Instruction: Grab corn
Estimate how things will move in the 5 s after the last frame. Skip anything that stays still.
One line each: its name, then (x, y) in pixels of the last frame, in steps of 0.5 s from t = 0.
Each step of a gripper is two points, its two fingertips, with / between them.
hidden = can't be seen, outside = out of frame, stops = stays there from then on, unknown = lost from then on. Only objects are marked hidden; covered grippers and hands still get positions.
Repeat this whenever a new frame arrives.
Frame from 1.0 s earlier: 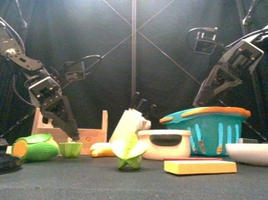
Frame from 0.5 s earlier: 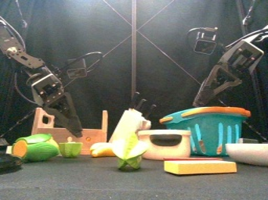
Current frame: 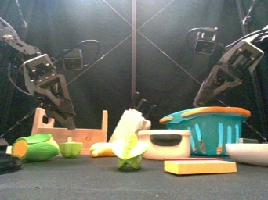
left gripper: (73, 117)/(72, 129) (46, 123)/(45, 135) (89, 52)/(85, 83) (108, 12)/(107, 48) (112, 24)/(107, 54) (92, 61)/(80, 81) (74, 86)/(59, 99) (55, 115)/(41, 122) (41, 137)/(24, 139) (34, 152)/(16, 149) (34, 159)/(19, 153)
right gripper: (198, 106)/(194, 105) (198, 109)/(194, 107) (197, 110)/(194, 109) (196, 110)/(193, 109) (196, 110)/(192, 109) (193, 111)/(190, 110) (192, 112)/(189, 110) stops

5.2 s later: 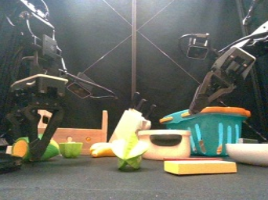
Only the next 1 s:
toy corn with green husk: (36, 148) (35, 147) (59, 123)
left gripper: (34, 161)/(20, 155) (30, 162)/(23, 156) (52, 134)/(45, 131)

